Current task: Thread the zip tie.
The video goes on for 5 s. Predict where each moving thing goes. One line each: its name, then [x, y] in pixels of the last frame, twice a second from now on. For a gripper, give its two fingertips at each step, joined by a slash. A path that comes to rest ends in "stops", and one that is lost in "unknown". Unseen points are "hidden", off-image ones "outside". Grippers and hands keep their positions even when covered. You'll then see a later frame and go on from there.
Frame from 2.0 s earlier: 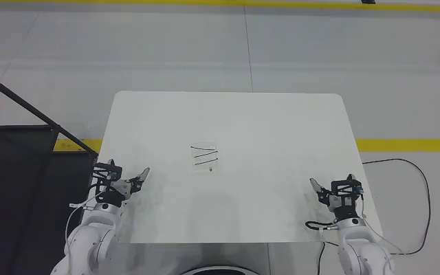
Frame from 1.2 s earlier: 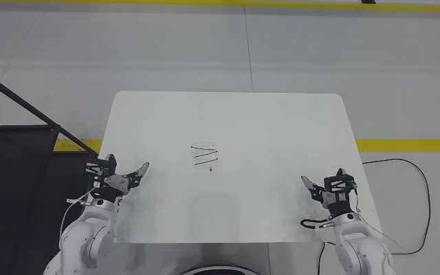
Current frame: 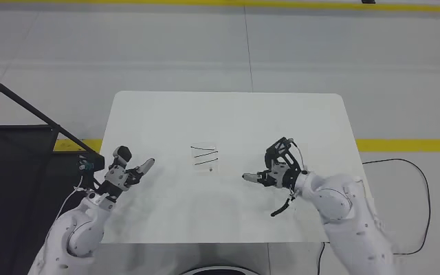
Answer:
black zip tie: [206, 154] [206, 154] [206, 154] [206, 154] [206, 154] [206, 154] [206, 154] [206, 154] [208, 152] [211, 154] [217, 171]
robot's left gripper: [124, 148]/[155, 162] [129, 147]/[153, 161] [132, 147]/[156, 161] [130, 147]/[154, 160] [130, 147]/[154, 160] [130, 147]/[154, 160] [130, 147]/[154, 160] [130, 147]/[154, 160] [130, 147]/[154, 159] [142, 142]/[156, 171] [159, 148]/[170, 187]
robot's right gripper: [243, 177]/[267, 157] [224, 162]/[249, 149] [218, 164]/[243, 153] [213, 156]/[231, 152] [213, 150]/[225, 150] [212, 150]/[222, 150] [212, 151]/[220, 151] [215, 151]/[216, 151] [218, 146]/[218, 146] [222, 151]/[222, 151] [232, 178]/[233, 178]

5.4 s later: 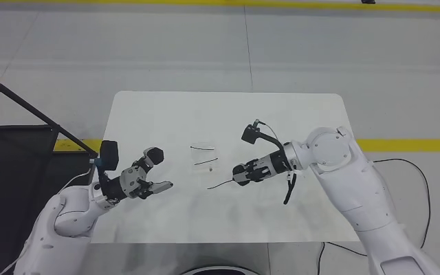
black zip tie: [222, 184] [217, 192] [212, 198] [212, 199] [211, 200] [209, 200] [209, 193] [198, 174] [196, 165] [198, 159] [199, 157]
robot's left gripper: [160, 149]/[171, 188] [192, 161]/[198, 210] [200, 168]/[203, 218] [206, 171]/[211, 212] [216, 186]/[217, 202] [218, 193]/[218, 198] [217, 191]/[217, 191] [199, 161]/[199, 161] [198, 157]/[199, 157] [197, 147]/[197, 148] [200, 147]/[200, 147]
robot's right gripper: [233, 179]/[233, 179] [227, 191]/[227, 190] [222, 192]/[222, 191] [222, 194]/[222, 194] [220, 194]/[220, 193] [218, 192]/[218, 192] [216, 193]/[218, 187] [225, 183]/[232, 156] [220, 187]/[228, 159] [203, 184]/[211, 157] [198, 169]/[201, 162]

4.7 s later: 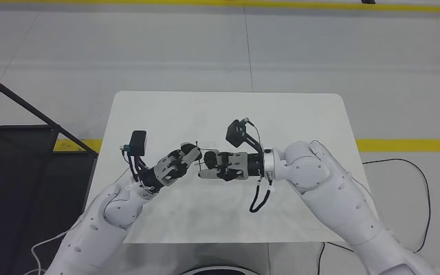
black zip tie: [199, 157] [199, 157] [199, 158] [199, 158] [199, 158] [199, 159] [195, 156] [184, 155] [184, 153] [182, 153] [180, 153]
robot's left gripper: [199, 147]/[199, 147] [200, 146]/[200, 147] [199, 146]/[200, 148] [199, 144]/[200, 150] [199, 144]/[200, 150] [199, 147]/[199, 147] [195, 142]/[195, 143] [182, 143]/[182, 143] [182, 141]/[182, 141] [176, 142]/[176, 142] [176, 142]/[176, 142]
robot's right gripper: [200, 177]/[206, 158] [199, 167]/[200, 165] [199, 166]/[199, 166] [199, 167]/[200, 167] [199, 168]/[199, 168] [199, 168]/[199, 168] [200, 171]/[203, 162] [209, 172]/[229, 157] [208, 163]/[237, 154] [206, 159]/[238, 152] [212, 157]/[224, 155]

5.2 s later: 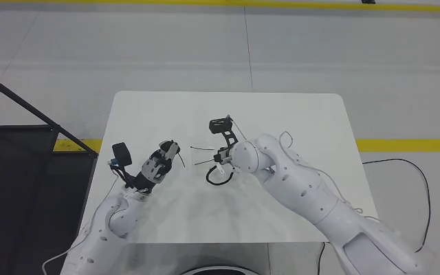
black zip tie: [179, 153] [183, 152] [187, 151] [196, 151] [199, 152] [204, 154] [208, 157] stops
black zip tie: [206, 162] [210, 162] [213, 162] [222, 166] [223, 159] [224, 155] stops
robot's left gripper: [176, 142]/[176, 142] [177, 142]/[178, 142] [183, 140]/[183, 140] [195, 141]/[195, 141] [197, 142]/[197, 142] [206, 146]/[206, 146] stops
robot's right gripper: [214, 157]/[222, 155] [216, 154]/[216, 154] [222, 156]/[222, 156] [235, 164]/[236, 164] [235, 161]/[236, 161] [235, 154]/[235, 154] [238, 155]/[238, 155] [238, 155]/[238, 155] [237, 156]/[237, 156] stops

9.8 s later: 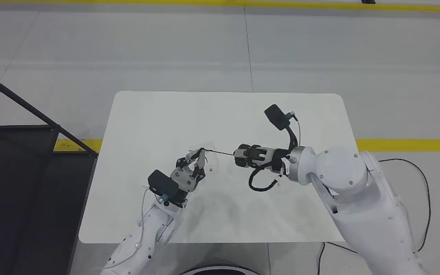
robot's right gripper: [234, 152]/[235, 153] [231, 150]/[232, 151] [230, 147]/[230, 147] [230, 145]/[230, 145] [228, 148]/[228, 149] [228, 154]/[228, 155] [227, 155]/[228, 155] [227, 154]/[228, 154] [225, 145]/[225, 145] [227, 145]/[227, 145] [228, 144]/[229, 145]

